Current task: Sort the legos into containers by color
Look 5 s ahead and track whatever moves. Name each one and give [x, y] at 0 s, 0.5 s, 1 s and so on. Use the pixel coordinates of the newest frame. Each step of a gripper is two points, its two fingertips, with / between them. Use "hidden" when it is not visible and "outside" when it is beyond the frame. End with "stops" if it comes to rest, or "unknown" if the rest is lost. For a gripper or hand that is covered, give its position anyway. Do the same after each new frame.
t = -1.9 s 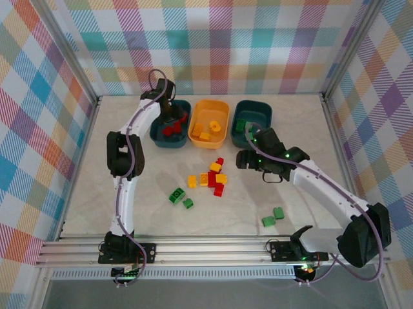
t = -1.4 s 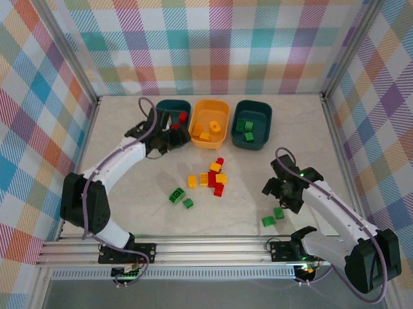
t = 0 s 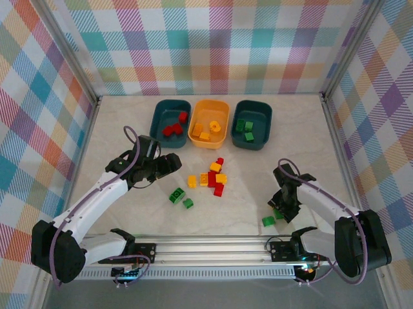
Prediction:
green square brick: [279, 213] [278, 213] [272, 190] [263, 167] [255, 143] [250, 130] stops
green square brick: [268, 221] [268, 221] [268, 221] [268, 221] [268, 221] [268, 221] [268, 221] [268, 221] [265, 218] [256, 216] [250, 200]
robot's left gripper: [163, 171]/[178, 164] [163, 171]/[177, 164] [162, 172]/[177, 165] [160, 181]/[175, 174] [157, 185]/[172, 178] [160, 185]/[175, 178] [163, 178]/[178, 172] stops
robot's right gripper: [274, 208]/[283, 217] [274, 209]/[283, 216] [268, 185]/[276, 192] [250, 129]/[258, 133] [242, 117]/[256, 120] [257, 142]/[274, 145] [259, 205]/[278, 209] [259, 216]/[276, 220] [256, 218]/[273, 221] [250, 215]/[264, 218] [251, 212]/[259, 214]

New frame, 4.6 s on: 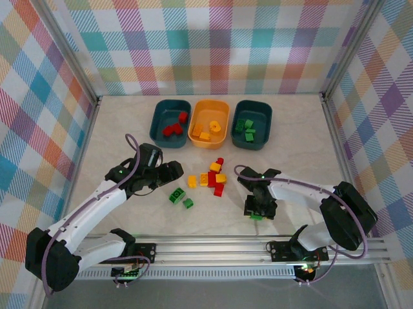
green square brick: [256, 216] [249, 196] hidden [251, 128] [251, 128] [251, 128] hidden hidden hidden hidden hidden
robot's left gripper: [166, 178]/[180, 171] [165, 178]/[180, 171] [168, 189]/[184, 185] [164, 195]/[181, 195] [167, 196]/[183, 197] [173, 192]/[180, 192] [211, 142]/[218, 142] [242, 132]/[248, 132] [240, 133]/[251, 133] [227, 124]/[243, 124] [141, 186]/[156, 171]
robot's right gripper: [250, 215]/[263, 217] [250, 208]/[258, 209] [245, 140]/[253, 143] [242, 118]/[254, 122] [243, 124]/[259, 129] [250, 138]/[265, 143] [261, 156]/[280, 165] [281, 159]/[300, 173] [275, 162]/[294, 175] [250, 169]/[267, 174] [187, 202]/[204, 192]

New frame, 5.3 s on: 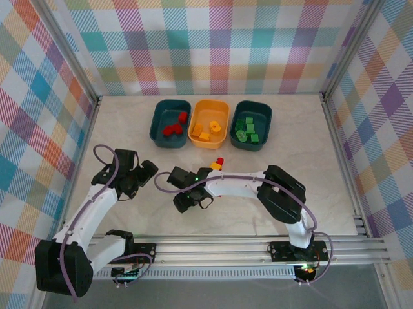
yellow oblong brick: hidden hidden hidden [192, 182] [192, 182] [193, 174] [195, 156] [198, 138] [205, 129] hidden [206, 128]
robot's left gripper: [138, 187]/[153, 171] [141, 188]/[156, 172] [150, 186]/[164, 174] [172, 183]/[189, 178] [185, 179]/[200, 177] [185, 179]/[198, 179] [189, 183]/[195, 183] [197, 148]/[204, 148] [203, 126]/[210, 125] [198, 132]/[212, 130] [194, 170]/[207, 169]
robot's right gripper: [182, 205]/[195, 196] [185, 205]/[191, 201] [209, 155]/[215, 153] [243, 126]/[249, 127] [247, 132]/[262, 135] [258, 160]/[272, 164] [259, 161]/[274, 165] [258, 163]/[272, 168] [256, 161]/[270, 166] [260, 157]/[274, 163] [253, 166]/[267, 171]

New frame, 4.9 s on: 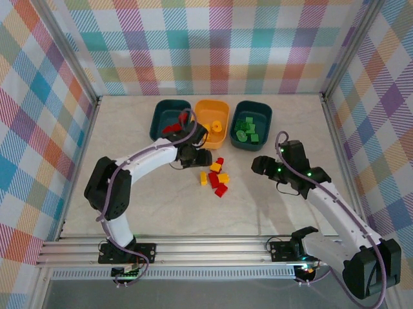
yellow oblong brick: [203, 178] [203, 178] [200, 176] [205, 117] [209, 129] [212, 134] hidden hidden [213, 136] stops
yellow square brick: [216, 167] [216, 167] [216, 167] [216, 167] [216, 167] [216, 167] [216, 167] [214, 168] [209, 169] [203, 169] [200, 168]
red square brick: [216, 170] [216, 170] [216, 170] [216, 170] [216, 170] [216, 170] hidden hidden [209, 171] [203, 170] [199, 170]
robot's left gripper: [195, 164]/[208, 162] [198, 175]/[208, 174] [200, 172]/[204, 172] [204, 113]/[208, 112] [206, 125]/[216, 122] [179, 130]/[196, 123] [157, 176]/[172, 166] [158, 172]/[173, 162] stops
robot's right gripper: [254, 165]/[268, 170] [251, 167]/[265, 172] [247, 168]/[261, 173] [246, 164]/[260, 168] [243, 164]/[257, 169] [216, 160]/[233, 164] [209, 164]/[223, 168] [210, 163]/[218, 165] [207, 163]/[216, 164] [197, 164]/[205, 164] [195, 166]/[204, 165]

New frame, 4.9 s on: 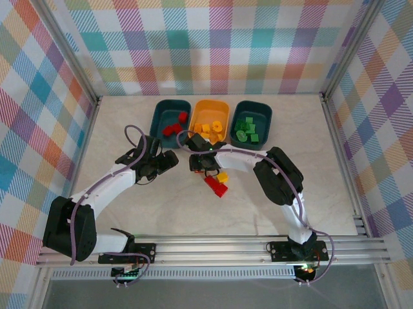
yellow square brick: [200, 168] hidden hidden hidden [215, 136] [215, 136] [215, 136] [215, 136] hidden hidden [215, 136]
yellow square brick: [222, 177] [222, 177] [222, 177] [222, 177] [222, 177] hidden hidden [221, 176] [221, 170] [220, 151] [216, 131]
robot's left gripper: [158, 170]/[174, 161] [158, 170]/[174, 161] [158, 170]/[174, 161] [174, 177]/[190, 171] [172, 171]/[189, 166] [163, 175]/[179, 167] [165, 177]/[180, 168] [166, 177]/[181, 168] [166, 177]/[181, 168] [163, 172]/[178, 163] [159, 142]/[174, 132]
robot's right gripper: [194, 165]/[205, 165] [194, 167]/[204, 166] [196, 157]/[207, 156] [210, 122]/[220, 123] [212, 130]/[225, 130] [214, 178]/[228, 174] [215, 176]/[227, 172] [217, 175]/[229, 172] [217, 169]/[224, 168] [212, 141]/[218, 139] [210, 125]/[223, 124]

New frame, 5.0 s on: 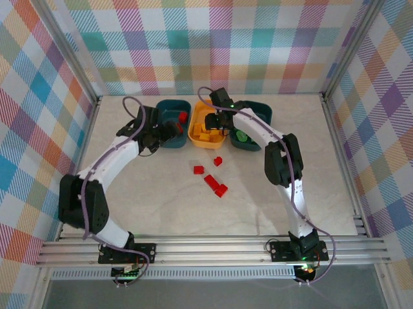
teal bin for red bricks: [170, 124] [170, 124] [170, 125] [169, 129] [167, 134] [165, 138] [165, 138] [164, 136] [162, 130] stops
teal bin for green bricks: [251, 126] [250, 126] [249, 126] [247, 127] [244, 127] stops
green square brick: hidden [244, 126] hidden hidden hidden hidden hidden hidden hidden [236, 130] [236, 130]
red square brick: [177, 129] [177, 129] hidden hidden hidden hidden hidden [172, 140] [170, 134] stops
red square brick: [183, 117] [183, 117] [183, 118] [179, 121] [176, 125] [172, 129] [173, 129] [172, 127] [171, 121] stops
green oblong brick: hidden [238, 126] hidden hidden hidden hidden hidden [230, 130] stops
robot's left gripper: [159, 142]/[174, 131] [176, 134]/[188, 125] [183, 135]/[194, 127] [184, 144]/[195, 136] [183, 144]/[195, 135] [168, 151]/[181, 143] [163, 173]/[177, 165] [156, 169]/[165, 164] [151, 157]/[161, 152] [129, 128]/[141, 118] [131, 136]/[140, 128]
robot's right gripper: [210, 125]/[223, 124] [226, 119]/[241, 121] [216, 127]/[230, 130] [212, 134]/[224, 137] [212, 129]/[225, 132] [217, 133]/[230, 135] [221, 135]/[236, 137] [233, 131]/[249, 134] [241, 130]/[257, 134] [261, 128]/[277, 134] [264, 131]/[279, 138]

